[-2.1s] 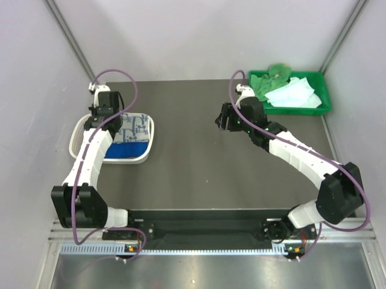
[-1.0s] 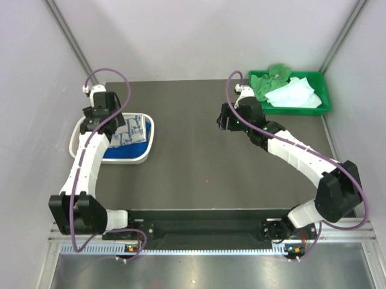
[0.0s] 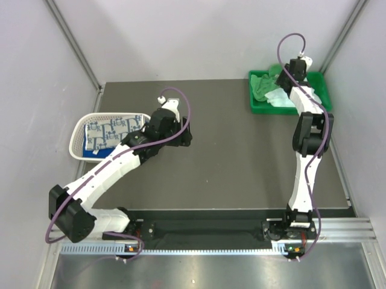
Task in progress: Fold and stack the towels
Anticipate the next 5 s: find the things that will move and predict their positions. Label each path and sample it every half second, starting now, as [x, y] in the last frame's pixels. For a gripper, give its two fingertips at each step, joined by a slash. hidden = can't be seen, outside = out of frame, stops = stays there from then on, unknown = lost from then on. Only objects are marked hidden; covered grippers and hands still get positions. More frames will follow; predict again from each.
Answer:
robot's left gripper: [176, 136]/[191, 137] [179, 139]/[193, 141] [181, 140]/[195, 142] [182, 140]/[196, 142] [183, 140]/[197, 142] [184, 141]/[197, 143] stops
robot's right gripper: [280, 82]/[289, 86] [290, 90]/[298, 95] [289, 92]/[298, 96] [283, 93]/[292, 95] [280, 97]/[289, 98] [281, 98]/[283, 98] [283, 98]/[283, 98] [286, 90]/[295, 91] [289, 95]/[297, 95] [289, 98]/[297, 99] [288, 99]/[297, 100]

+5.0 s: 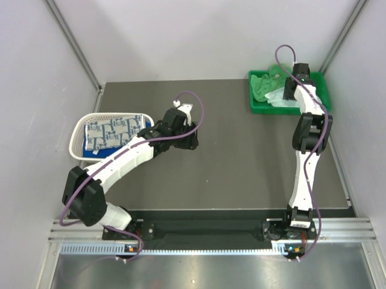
mint green towel: [293, 96] [293, 96] [293, 95] [294, 87] [269, 88] [232, 128] [216, 161] [213, 174] stops
robot's left gripper: [186, 142]/[198, 144] [187, 142]/[198, 144] [188, 142]/[198, 144] [188, 142]/[198, 144] [179, 132]/[190, 134] [156, 125]/[168, 123] [182, 139]/[194, 139] [199, 132]/[211, 135] [205, 130]/[216, 134] [208, 130]/[216, 134] [212, 132]/[218, 135]
robot's right gripper: [288, 99]/[296, 100] [291, 101]/[291, 101] [294, 94]/[294, 94] [304, 63]/[304, 63] [255, 54]/[255, 54] [203, 166]/[203, 166] [201, 210]/[201, 210] [223, 195]/[233, 193] [247, 165]/[255, 166] [248, 165]/[257, 167] [247, 158]/[255, 160]

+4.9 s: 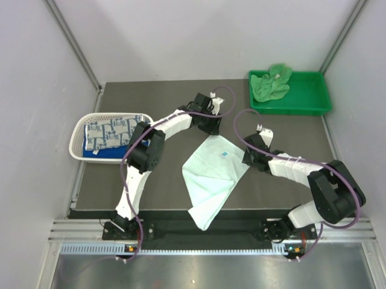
mint green towel: [213, 175] [213, 175] [214, 175] [223, 158] [225, 138] [218, 139] [215, 139] [215, 135] [215, 132] [213, 132] [211, 132]
robot's left gripper: [211, 132]/[218, 135] [215, 136]/[215, 136] [208, 136]/[208, 136] [199, 117]/[199, 117] [191, 108]/[191, 108] [184, 105]/[184, 105] [179, 97]/[179, 97] [175, 87]/[175, 87] [172, 87]/[172, 87] [180, 80]/[180, 80] [178, 77]/[178, 77]
robot's right gripper: [247, 158]/[255, 160] [247, 156]/[248, 156] [249, 151]/[249, 151] [251, 126]/[251, 126] [248, 109]/[248, 109] [247, 109]/[247, 109] [253, 100]/[253, 100] [258, 92]/[258, 92] [256, 93]/[256, 93] [239, 86]/[239, 86] [230, 78]/[230, 78]

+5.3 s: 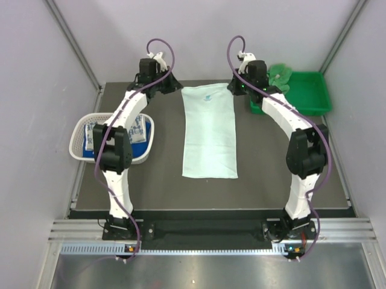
mint green towel: [209, 132] [210, 144] [210, 150] [210, 151] [210, 152] [210, 153] [210, 153] [210, 154] [210, 154] [210, 154] [208, 157]
robot's left gripper: [181, 87]/[181, 87] [184, 116]/[184, 116] [186, 130]/[186, 130] [186, 137]/[186, 137] [184, 142]/[184, 142] [184, 149]/[184, 149] [183, 151]/[183, 151] [182, 164]/[183, 164] [181, 162]/[183, 162] [188, 168]/[189, 167] [182, 177]/[182, 177]
robot's right gripper: [229, 87]/[229, 87] [232, 115]/[232, 115] [234, 136]/[234, 136] [235, 140]/[235, 140] [234, 148]/[234, 148] [234, 154]/[234, 154] [233, 154]/[233, 154] [231, 164]/[234, 164] [233, 165]/[239, 164] [235, 169]/[241, 169] [232, 176]/[236, 176]

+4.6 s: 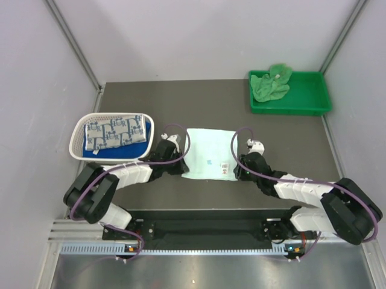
robot's left gripper: [187, 170]/[188, 170] [181, 181]/[182, 180] [190, 145]/[191, 145] [195, 138]/[195, 138] [194, 138]/[194, 138] [189, 135]/[189, 135] [183, 132]/[183, 132] [179, 130]/[185, 129] [179, 133]/[188, 132] stops
robot's right gripper: [235, 170]/[240, 170] [235, 179]/[239, 179] [228, 150]/[228, 150] [201, 135]/[201, 135] [215, 133]/[215, 133] [221, 133]/[221, 133] [221, 132]/[221, 132] [228, 123]/[230, 124] [231, 128]/[235, 129] [230, 133]/[235, 134] [231, 134]/[235, 134]

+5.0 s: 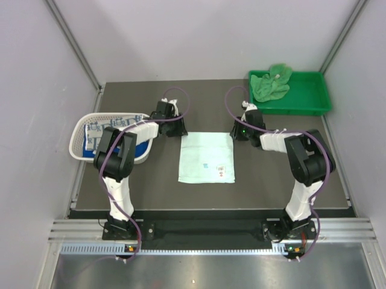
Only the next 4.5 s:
mint green towel: [206, 158] [206, 158] [207, 157] [207, 153] [207, 144] [207, 151] [206, 153] stops
robot's left gripper: [181, 135]/[187, 134] [183, 134]/[186, 134] [184, 133]/[184, 133] [186, 127]/[186, 127] [184, 118]/[184, 118] [181, 137]/[181, 137] [181, 147]/[181, 147] [182, 149]/[182, 149] [181, 152]/[182, 152] [178, 149]/[180, 149]
robot's right gripper: [231, 134]/[235, 134] [230, 134]/[232, 134] [231, 134]/[231, 134] [232, 129]/[232, 129] [236, 119]/[236, 119] [234, 138]/[234, 138] [234, 149]/[234, 149] [234, 152]/[234, 152] [233, 156]/[234, 156] [234, 156]/[239, 156]

